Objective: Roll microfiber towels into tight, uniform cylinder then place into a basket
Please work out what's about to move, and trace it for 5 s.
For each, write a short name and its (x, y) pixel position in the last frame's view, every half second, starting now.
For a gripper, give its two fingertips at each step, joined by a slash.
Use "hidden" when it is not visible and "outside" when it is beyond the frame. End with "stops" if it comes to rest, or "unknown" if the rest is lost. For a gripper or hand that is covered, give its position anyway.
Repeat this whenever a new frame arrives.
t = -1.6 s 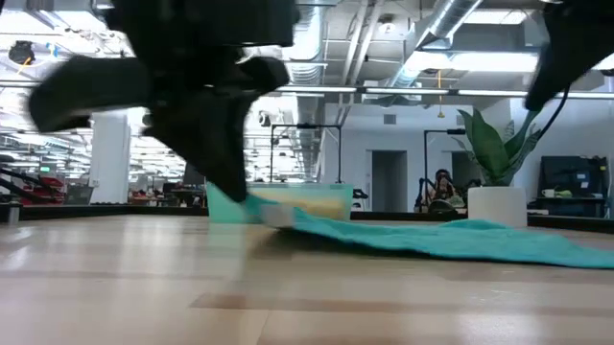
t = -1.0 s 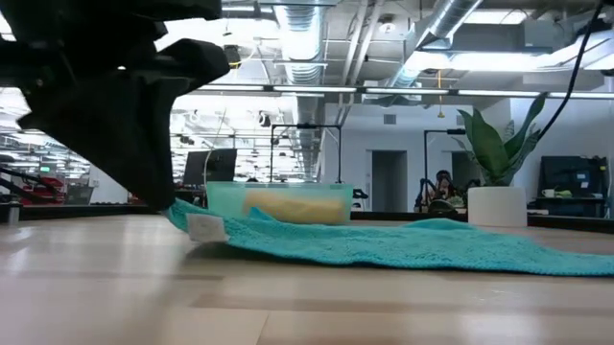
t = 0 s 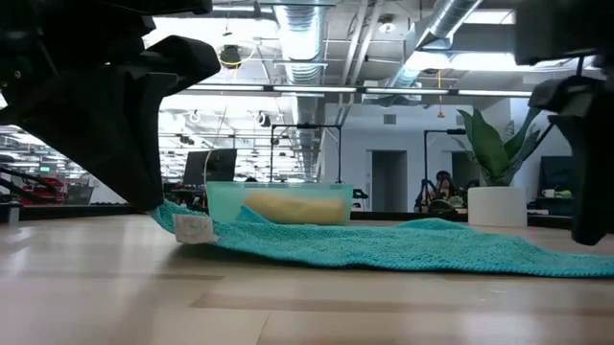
teal microfiber towel: (390, 244) (395, 242) (400, 236) (401, 207) (393, 170) (392, 204) (394, 221) (396, 230) (397, 240) stops
robot's left gripper: (153, 206)/(153, 206) (151, 206)/(151, 206) (137, 205)/(137, 205) (126, 132)/(126, 132) (157, 70)/(157, 70) (223, 125)/(223, 125) (242, 151)/(242, 151) (242, 162)/(242, 167) (223, 181)/(219, 192) (195, 165)/(187, 176) (143, 67)/(134, 78)
robot's right gripper: outside/(572, 250) (594, 289)/(570, 271) outside outside outside (545, 177)/(544, 177) (542, 210)/(542, 209) (531, 208)/(531, 207) (508, 210)/(511, 204) (519, 191)/(520, 177) (428, 54)/(435, 53)

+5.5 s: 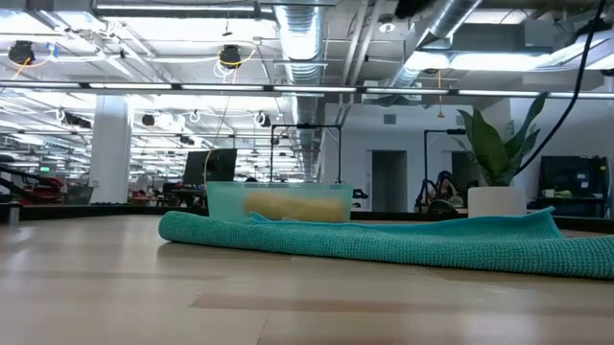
teal microfiber towel: (397, 242) (397, 242) (397, 242) (397, 242) (397, 242) (386, 241) (373, 237) (378, 238) (383, 242) (388, 247) (391, 250)
robot's left gripper: outside (163, 51)/(165, 58) (172, 109)/(174, 110) (230, 109)/(225, 105) (244, 178)/(238, 176) (246, 231)/(242, 230) (263, 203)/(268, 207) (264, 146)/(266, 153) (224, 96)/(226, 104) (221, 99)/(223, 108) (227, 118)/(228, 125)
robot's right gripper: (396, 20)/(406, 17) (408, 85)/(417, 78) (446, 113)/(455, 105) (441, 131)/(448, 136) (402, 165)/(405, 171) (407, 170)/(410, 177) (401, 172)/(404, 178) (361, 174)/(369, 179) (363, 227)/(372, 226) (406, 246)/(423, 250) (343, 162)/(354, 172)

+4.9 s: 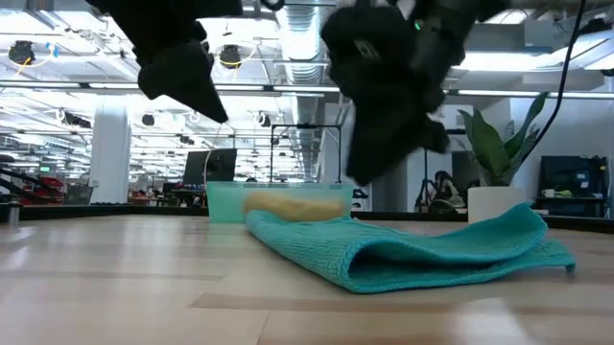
teal microfiber towel: (391, 250) (391, 250) (391, 250) (391, 250) (372, 248) (348, 246) (324, 243) (324, 243) (336, 245) (240, 249) (221, 250)
robot's left gripper: (221, 112)/(223, 119) (245, 155)/(239, 163) (305, 175)/(301, 175) (287, 203)/(284, 203) (292, 240)/(290, 243) (278, 239)/(274, 247) (259, 215)/(249, 229) (286, 177)/(275, 189) (282, 249)/(267, 269) (197, 229)/(167, 250) (171, 29)/(145, 42)
robot's right gripper: (347, 181)/(359, 190) (400, 103)/(407, 113) (445, 7)/(448, 25) (424, 25)/(430, 40) (423, 32)/(429, 45) (422, 32)/(429, 46) (421, 33)/(427, 47) (421, 33)/(427, 47) (417, 56)/(424, 66) (415, 56)/(422, 66) (396, 6)/(398, 22)

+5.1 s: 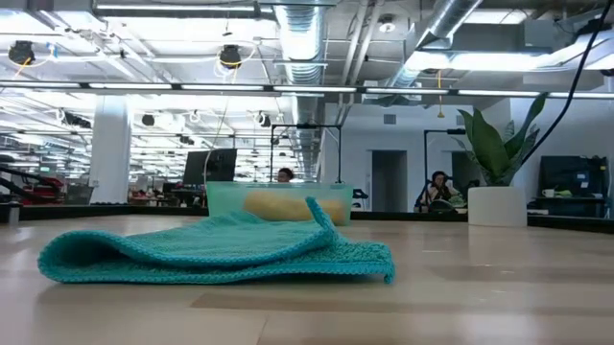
teal microfiber towel: (221, 250) (221, 250) (221, 250) (221, 250) (221, 250) (221, 250) (222, 246) (226, 225) (230, 203) (173, 144) (185, 181)
robot's left gripper: outside outside (2, 50)/outside (45, 165)/outside (96, 207)/(25, 239) (115, 233)/outside (143, 247)/(76, 294) (107, 276)/(103, 278) (48, 211)/(46, 212) outside (113, 67)/(112, 67)
robot's right gripper: outside outside outside (310, 36)/(299, 39) (286, 98)/(270, 98) (286, 257)/(266, 215) (318, 299)/(302, 262) (315, 293)/(310, 283) (291, 186)/(290, 186) outside (274, 98)/(274, 98)

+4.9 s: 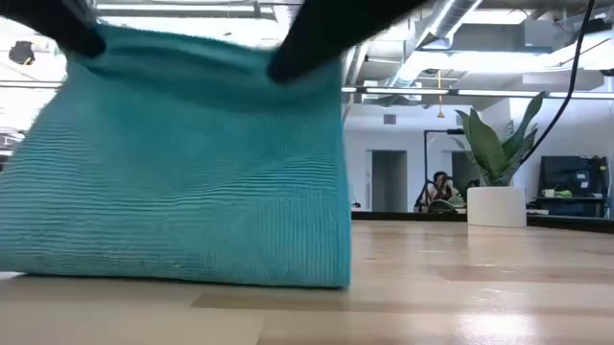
teal microfiber towel: (182, 172) (197, 213) (209, 227) (211, 233) (207, 241) (207, 241) (207, 241) (210, 240) (218, 240) (229, 242) (240, 243)
robot's left gripper: (93, 44)/(92, 44) (137, 150)/(137, 151) (156, 175)/(155, 175) (154, 182)/(144, 199) (127, 146)/(103, 166) (111, 148)/(59, 173) (143, 177)/(99, 211) (187, 199)/(162, 229) (178, 242)/(162, 263) (170, 207)/(152, 227) (88, 66)/(51, 79)
robot's right gripper: (272, 76)/(272, 76) (273, 153)/(274, 152) (289, 185)/(291, 184) (284, 196)/(295, 190) (295, 116)/(312, 123) (357, 169)/(340, 159) (284, 194)/(281, 179) (259, 192)/(261, 189) (334, 269)/(333, 266) (381, 260)/(379, 258) (370, 99)/(368, 100)

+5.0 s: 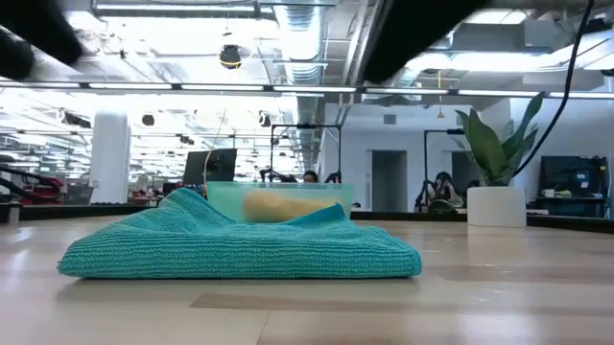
teal microfiber towel: (240, 243) (240, 243) (240, 243) (240, 243) (239, 243) (233, 242) (215, 237) (192, 223) (185, 224) (177, 222) (173, 221)
robot's left gripper: (88, 66)/(51, 79) outside (84, 99)/(19, 114) (128, 180)/(81, 204) (149, 245)/(111, 272) (144, 258)/(118, 277) (92, 253)/(87, 256) (37, 221)/(34, 222) outside (7, 249)/(5, 250) (4, 250)/(2, 251)
robot's right gripper: (370, 99)/(368, 100) outside (384, 75)/(364, 74) (377, 243)/(353, 216) (391, 295)/(371, 262) (357, 287)/(353, 273) (355, 279)/(354, 278) (329, 214)/(328, 214) (316, 200)/(315, 200) (314, 197)/(313, 196) (274, 178)/(274, 178)

